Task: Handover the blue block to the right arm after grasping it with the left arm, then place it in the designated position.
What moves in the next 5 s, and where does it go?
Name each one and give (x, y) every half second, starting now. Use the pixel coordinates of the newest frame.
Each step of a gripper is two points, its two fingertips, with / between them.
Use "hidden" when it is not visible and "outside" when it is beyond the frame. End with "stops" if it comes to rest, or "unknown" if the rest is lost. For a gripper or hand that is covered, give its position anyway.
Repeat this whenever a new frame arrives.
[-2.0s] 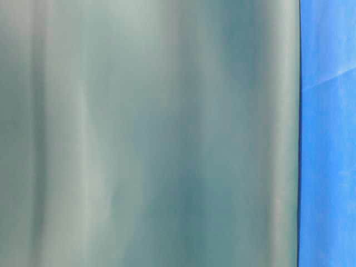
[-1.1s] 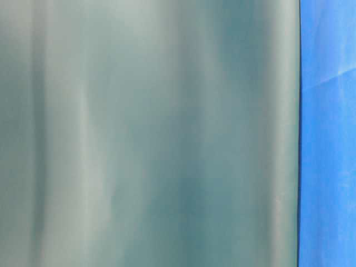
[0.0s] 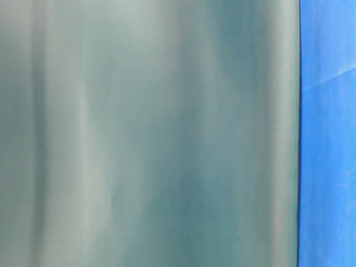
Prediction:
left gripper: outside (83, 168)/(105, 164) (106, 158)/(125, 156) (137, 160)/(147, 158) (167, 173)/(168, 166) (180, 179)/(183, 167) (188, 178)/(190, 167) (206, 178)/(203, 167) (260, 182)/(246, 171) (349, 189)/(332, 177) outside

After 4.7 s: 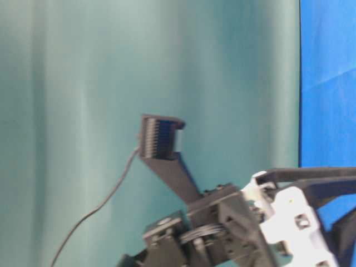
blue block: hidden hidden hidden hidden hidden (261, 200) (167, 202) (140, 201) (138, 201) (135, 197) (132, 190)
left gripper: (355, 186)/(355, 174) outside outside outside outside (292, 204)/(285, 193) (193, 205)/(191, 195) (164, 204)/(166, 195) (161, 203)/(164, 195) (156, 195)/(161, 188) (150, 181)/(156, 178)

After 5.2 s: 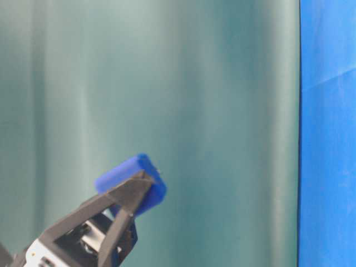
blue block: (131, 187) (106, 195) (81, 202) (61, 207) (60, 207) (59, 207) stops
left gripper: (148, 176)/(155, 174) (119, 182)/(128, 177) (90, 189)/(102, 181) (67, 194)/(81, 184) (65, 194)/(81, 184) stops
right gripper: outside outside outside outside outside outside outside outside outside (49, 34)/(3, 43) (73, 127)/(10, 137)

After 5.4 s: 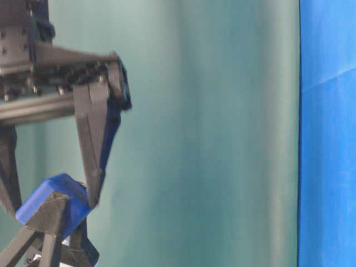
blue block: (55, 207) (55, 208) (55, 208) (54, 208) (55, 200) (43, 130) (38, 108) (35, 96) (43, 90) (57, 88) (70, 86)
left gripper: (61, 194)/(79, 185) (61, 194)/(79, 185) (62, 194)/(79, 185) (61, 197)/(83, 185) (62, 200)/(88, 187) stops
right gripper: (93, 207)/(17, 218) (97, 226)/(21, 237) (97, 230)/(24, 238) (97, 232)/(27, 239) (99, 222)/(30, 233) (88, 152)/(24, 167) (74, 129)/(30, 144) (60, 116)/(38, 130) (63, 110)/(53, 123) (74, 107)/(72, 118) (85, 105)/(89, 114)

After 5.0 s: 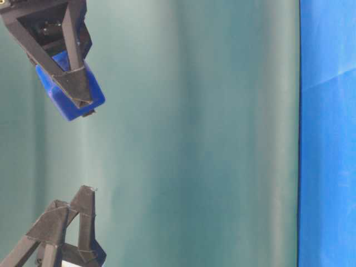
blue block: (70, 86) (72, 84) (89, 76) (116, 57) (122, 53) (161, 66) (189, 75) hidden hidden hidden hidden
right gripper: (85, 105)/(89, 114) (88, 104)/(92, 113) (109, 94)/(110, 103) (141, 72)/(139, 83) (147, 68)/(145, 79) (192, 81)/(186, 87) (257, 120)/(252, 121) (341, 195)/(340, 193) outside outside outside

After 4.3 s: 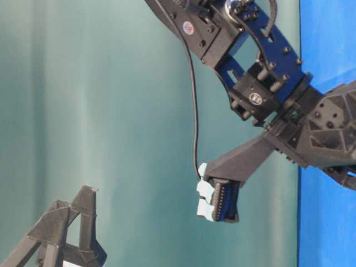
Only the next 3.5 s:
right gripper: outside outside outside outside outside (144, 107)/(154, 103) (124, 88)/(137, 89) (93, 77)/(111, 82)

